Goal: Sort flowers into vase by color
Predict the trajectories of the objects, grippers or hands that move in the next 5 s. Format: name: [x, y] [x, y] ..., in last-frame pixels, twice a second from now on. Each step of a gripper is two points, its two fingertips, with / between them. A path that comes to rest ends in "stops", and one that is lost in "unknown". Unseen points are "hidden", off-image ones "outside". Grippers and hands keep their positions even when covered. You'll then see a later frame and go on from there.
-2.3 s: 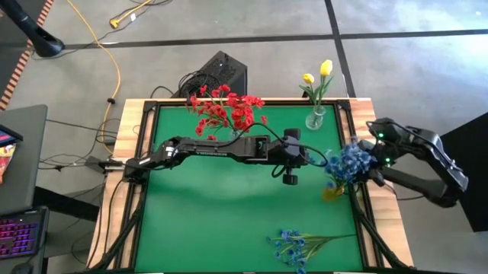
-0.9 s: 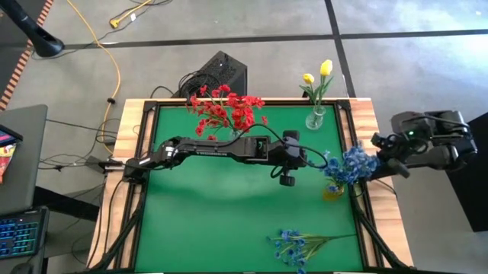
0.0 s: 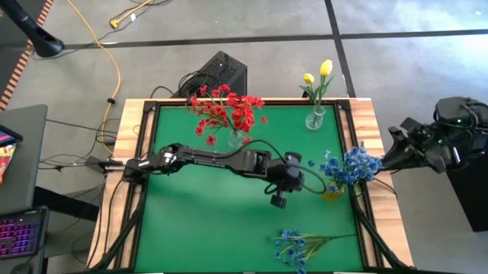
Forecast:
blue flower bunch with long stem: [301, 247] [301, 247] [301, 247] [301, 247] [301, 247] [300, 245] [295, 240] [286, 234] [276, 226] [262, 209] [254, 206]
robot's left gripper: [300, 186]/[300, 186] [311, 229]/[311, 229] [324, 253]/[324, 253] [317, 240]/[315, 254] [307, 236]/[306, 252] [300, 237]/[299, 252] [296, 238]/[296, 241] [285, 230]/[285, 231] [272, 219]/[272, 219] [261, 203]/[261, 203] [256, 197]/[256, 198]
robot's right gripper: [387, 169]/[381, 163] [386, 168]/[379, 162] [386, 169]/[379, 162] [383, 166]/[377, 159] [385, 154]/[378, 146] [384, 155]/[377, 146] [387, 151]/[380, 142] [408, 150]/[398, 140] [394, 157]/[384, 148] [398, 161]/[388, 151] [394, 164]/[384, 154]

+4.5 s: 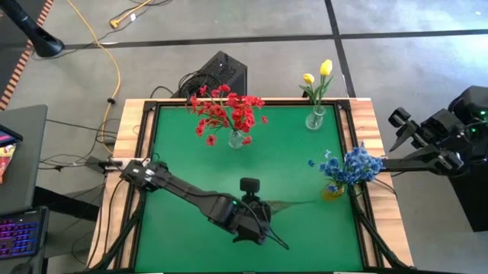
blue flower bunch with long stem: [262, 209] [254, 206] [253, 199] [247, 176] [246, 161] [247, 159] [249, 159] [249, 160] [249, 161] [274, 148] [311, 137]
robot's left gripper: [261, 203]/[261, 203] [256, 197]/[256, 198] [259, 195]/[259, 196] [249, 168]/[249, 168] [246, 156]/[247, 156] [249, 151]/[249, 151] [249, 153]/[249, 153] [250, 154]/[250, 154] [251, 151]/[252, 153] [248, 136]/[250, 148] [260, 153]/[262, 167]
robot's right gripper: [398, 161]/[388, 151] [394, 164]/[384, 154] [378, 159]/[370, 149] [332, 152]/[327, 143] [300, 150]/[296, 142] [296, 158]/[292, 150] [293, 151]/[290, 142] [287, 150]/[285, 142] [290, 149]/[289, 147] [309, 146]/[309, 144] [330, 137]/[330, 135]

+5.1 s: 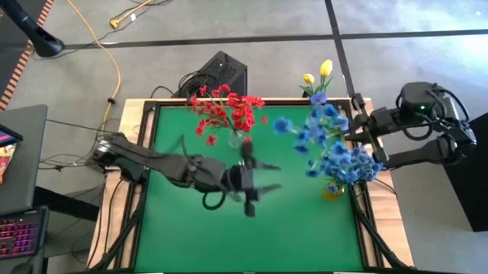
blue flower bunch with long stem: [319, 135] [314, 152] [299, 166] [292, 165] [291, 166] [298, 156] [306, 145] [315, 184] [311, 225] [325, 198] [326, 190]
robot's left gripper: [278, 166]/[279, 181] [300, 162]/[301, 176] [320, 149]/[321, 163] [321, 150]/[323, 164] [321, 152]/[322, 163] [321, 156]/[322, 157] [319, 148]/[320, 148] [308, 195]/[308, 195] [324, 219]/[324, 219] [336, 194]/[336, 194] [335, 189]/[335, 189]
robot's right gripper: [334, 139]/[333, 137] [330, 158]/[328, 156] [328, 164]/[326, 162] [316, 164]/[315, 161] [319, 162]/[318, 160] [319, 165]/[317, 162] [323, 161]/[318, 147] [334, 147]/[331, 133] [343, 145]/[340, 131] [349, 145]/[347, 132] [355, 146]/[353, 133]

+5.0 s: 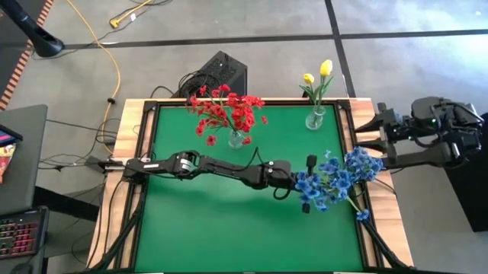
blue flower bunch with long stem: [326, 190] [328, 184] [325, 182] [321, 181] [323, 178] [328, 176] [330, 173] [331, 170] [331, 168] [331, 163] [330, 163]
dense blue flower bunch: [348, 169] [348, 169] [350, 169] [354, 171] [359, 170] [356, 174] [352, 173] [347, 170] [345, 168] [341, 167] [341, 169]
yellow glass vase: [332, 190] [332, 190] [332, 190] [334, 190] [339, 189] [334, 186] [329, 184] [324, 184] [321, 183] [317, 185] [316, 185]
robot's left gripper: [335, 189]/[335, 189] [335, 186]/[335, 186] [335, 186]/[335, 186] [334, 186]/[334, 186] [332, 183]/[332, 183] [331, 181]/[331, 181] [330, 181]/[330, 181] [326, 176]/[326, 176] stops
robot's right gripper: [355, 146]/[353, 133] [377, 127]/[381, 120] [367, 135]/[373, 128] [361, 144]/[366, 138] [359, 152]/[363, 145] [361, 164]/[362, 155] [361, 167]/[361, 159] [361, 170]/[361, 161] [356, 172]/[356, 163] [353, 172]/[352, 163] [348, 173]/[348, 164]

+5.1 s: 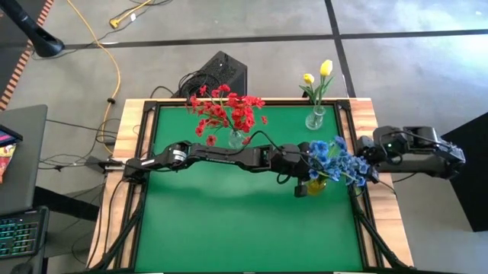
blue flower bunch with long stem: [330, 163] [326, 164] [323, 165] [320, 168] [318, 168] stops
dense blue flower bunch: [341, 169] [337, 169] [333, 170] [329, 171] [326, 171] stops
yellow glass vase: [316, 185] [313, 185] [310, 186] [305, 187] [302, 187] stops
robot's left gripper: [323, 175]/[323, 175] [318, 178]/[318, 178] [315, 180]/[315, 181] [312, 182]/[312, 184] [309, 175]/[308, 180] [303, 178]/[302, 183] [293, 179]/[292, 183] [285, 175]/[283, 180] [279, 169]/[278, 175] [293, 171]/[292, 178] [308, 175]/[307, 181]

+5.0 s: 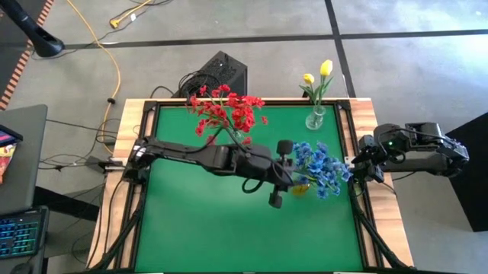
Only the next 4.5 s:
robot's left gripper: [308, 175]/[307, 181] [301, 168]/[301, 174] [287, 181]/[288, 187] [292, 179]/[295, 184] [298, 178]/[301, 183] [303, 178]/[305, 183] [304, 175]/[306, 179] [304, 178]/[304, 178] [303, 182]/[303, 182] [302, 184]/[302, 185]

